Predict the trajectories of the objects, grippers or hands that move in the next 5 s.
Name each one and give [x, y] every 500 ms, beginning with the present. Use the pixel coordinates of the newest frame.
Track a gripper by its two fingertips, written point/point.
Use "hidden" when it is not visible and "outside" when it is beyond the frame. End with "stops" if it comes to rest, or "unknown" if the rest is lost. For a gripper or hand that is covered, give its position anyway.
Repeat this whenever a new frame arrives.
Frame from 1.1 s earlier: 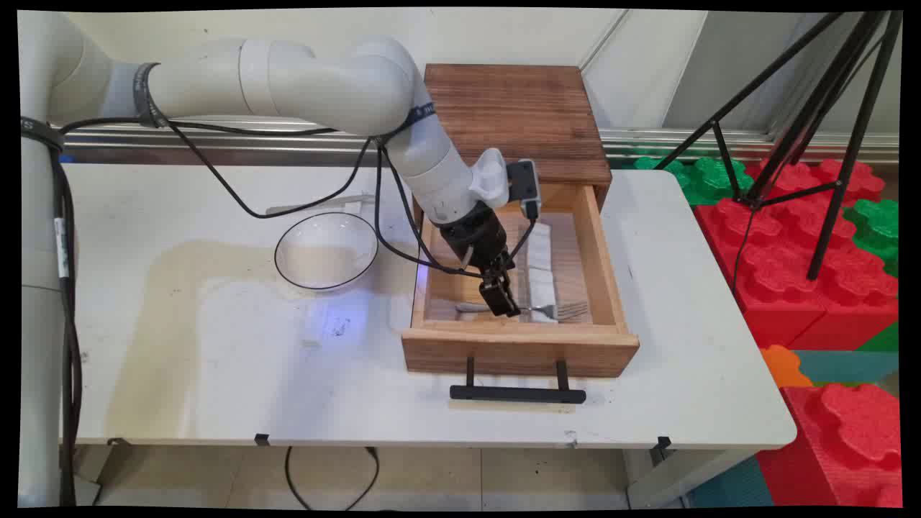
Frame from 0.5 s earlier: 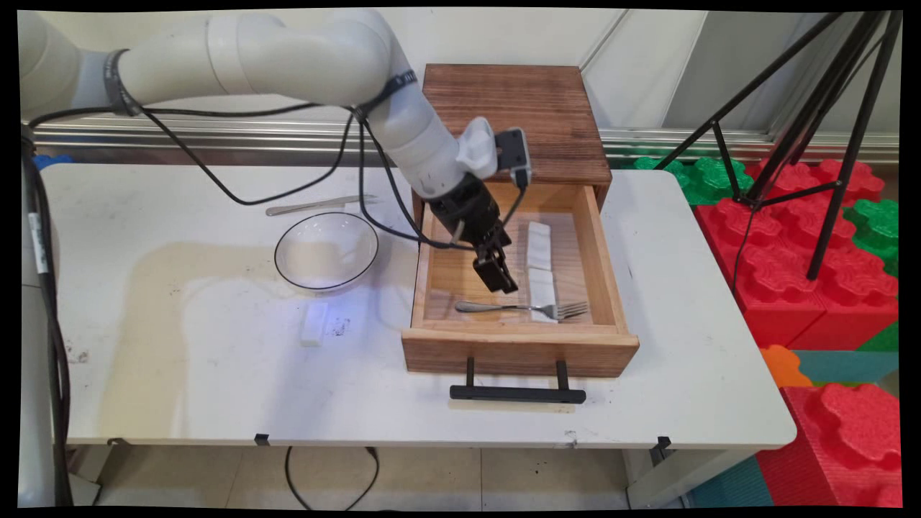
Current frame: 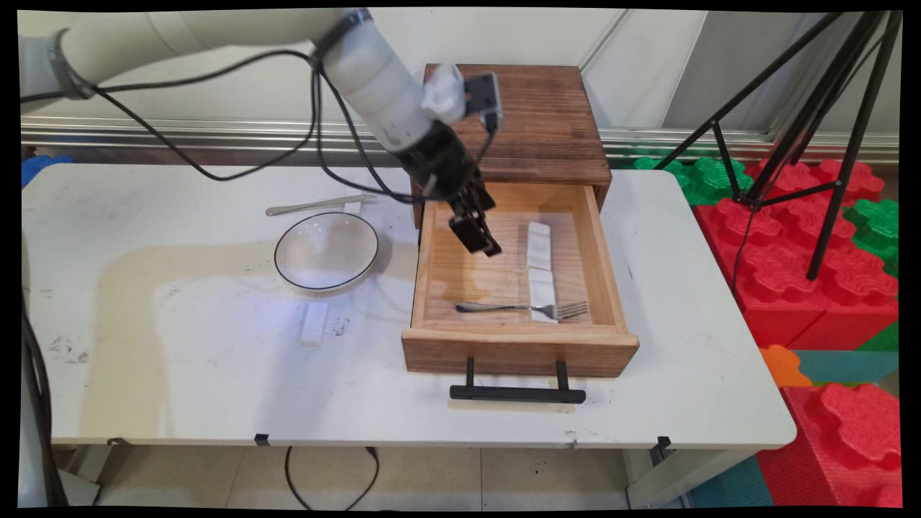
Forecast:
black robot gripper: [494, 253]/[491, 237] [442, 214]/[440, 200] [376, 190]/[374, 177] [335, 180]/[335, 169] [317, 178]/[317, 167] [308, 182]/[309, 172] [304, 192]/[305, 182] [306, 201]/[308, 191] [314, 207]/[317, 197] [322, 208]/[326, 198] [328, 201]/[330, 195]

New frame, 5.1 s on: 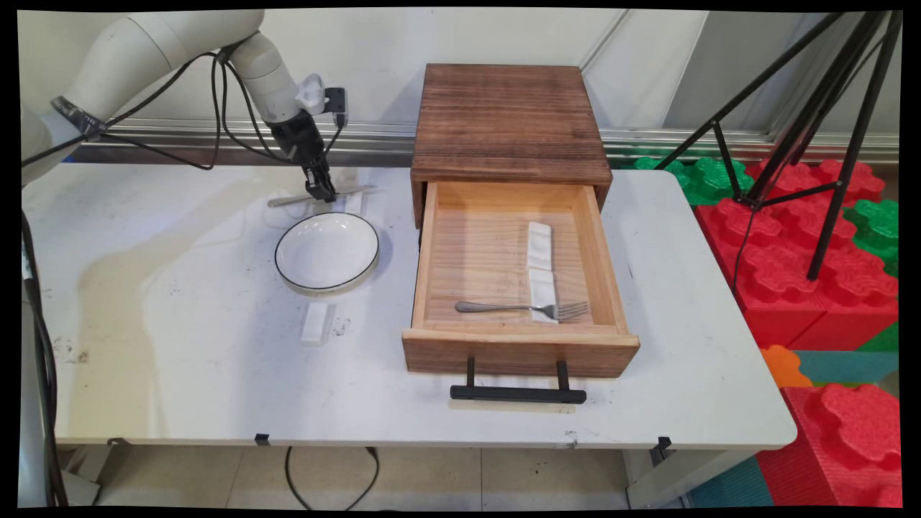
silver table knife: [322, 196] [321, 186] [317, 164] [326, 136] [351, 118] [392, 117] [448, 142] [490, 166] [505, 191] [520, 216] [518, 227]
black robot gripper: [328, 200]/[330, 194] [325, 189]/[327, 183] [323, 167]/[324, 161] [332, 141]/[333, 135] [357, 122]/[358, 116] [397, 122]/[398, 116] [451, 147]/[452, 140] [493, 172]/[493, 165] [509, 197]/[509, 190] [524, 221]/[524, 214] [521, 233]/[521, 226]

